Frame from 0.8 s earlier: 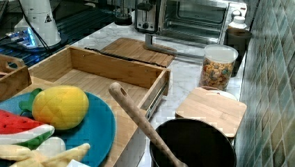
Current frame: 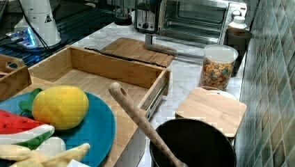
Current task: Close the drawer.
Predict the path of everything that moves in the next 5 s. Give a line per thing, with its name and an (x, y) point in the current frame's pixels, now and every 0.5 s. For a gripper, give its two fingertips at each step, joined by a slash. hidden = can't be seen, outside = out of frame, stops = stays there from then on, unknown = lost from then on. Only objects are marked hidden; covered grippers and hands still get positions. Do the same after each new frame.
wooden drawer with black handle: (101, 80) (101, 80) (101, 80) (101, 80) (101, 80) (101, 80) (95, 86) (79, 101) (63, 116) (56, 122) (56, 122)
black robot gripper: outside (142, 30)/(145, 27) (138, 39)/(140, 37) (134, 50)/(136, 49) (138, 58)/(141, 57) (137, 61)/(139, 60) (131, 68)/(133, 67) (118, 79)/(121, 78) (104, 92)/(106, 91) (98, 98)/(100, 97) (98, 98)/(100, 97)

